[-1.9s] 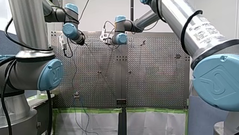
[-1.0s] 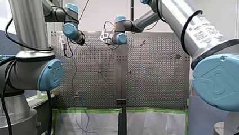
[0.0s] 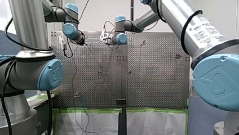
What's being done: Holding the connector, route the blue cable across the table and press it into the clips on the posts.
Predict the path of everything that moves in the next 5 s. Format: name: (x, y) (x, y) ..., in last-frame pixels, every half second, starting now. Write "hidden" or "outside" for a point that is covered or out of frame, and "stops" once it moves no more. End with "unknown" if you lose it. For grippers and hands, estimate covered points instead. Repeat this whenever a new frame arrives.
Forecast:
robot's left gripper: (83, 41) (83, 41) (83, 41) (81, 40) (81, 39) (82, 47) (82, 48) (85, 47) (87, 46) (87, 48) (85, 50)
robot's right gripper: (106, 42) (106, 42) (106, 42) (101, 47) (100, 58) (100, 49) (103, 49) (102, 49) (102, 49) (102, 49) (103, 52)

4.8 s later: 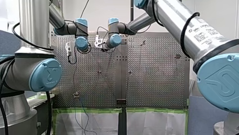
blue cable with connector: (77, 89) (77, 90) (80, 90) (81, 89) (83, 86) (83, 85) (84, 83) (84, 82) stops
robot's left gripper: (85, 48) (85, 55) (89, 66) (92, 67) (91, 75) (91, 73) (92, 74) (91, 73) (91, 76) (90, 74) (93, 72)
robot's right gripper: (102, 50) (104, 56) (108, 64) (110, 68) (111, 75) (112, 73) (113, 71) (117, 71) stops

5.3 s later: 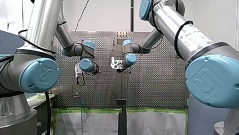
blue cable with connector: (86, 82) (86, 82) (86, 82) (86, 82) (86, 81) (86, 80) (87, 78) (87, 75) (88, 70) stops
robot's left gripper: (96, 69) (105, 70) (107, 71) (109, 73) (110, 71) (109, 71) (107, 64) (107, 54) (108, 40) (106, 39) (106, 42)
robot's right gripper: (118, 71) (119, 71) (119, 71) (119, 71) (120, 71) (120, 63) (122, 58) (125, 51) (125, 37) (126, 35) (126, 43)

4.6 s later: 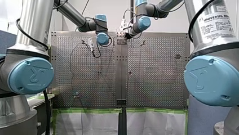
robot's left gripper: (106, 40) (106, 42) (107, 43) (107, 47) (106, 47) (105, 49) (107, 47) (111, 39) (120, 39) (121, 42) (122, 42)
robot's right gripper: (126, 37) (127, 43) (128, 41) (131, 42) (134, 44) stops

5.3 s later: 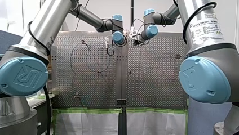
blue cable with connector: (91, 70) (92, 70) (92, 70) (94, 70) (95, 70) (97, 69) (99, 69) (99, 69) stops
robot's left gripper: (122, 41) (121, 46) (121, 53) (123, 67) (123, 74) (126, 72) (126, 75) (125, 72) (123, 73) (124, 75) (125, 73)
robot's right gripper: (135, 43) (135, 45) (137, 52) (139, 62) (141, 72) (143, 72) (145, 72) (147, 71) (146, 70) (147, 70) (149, 71)

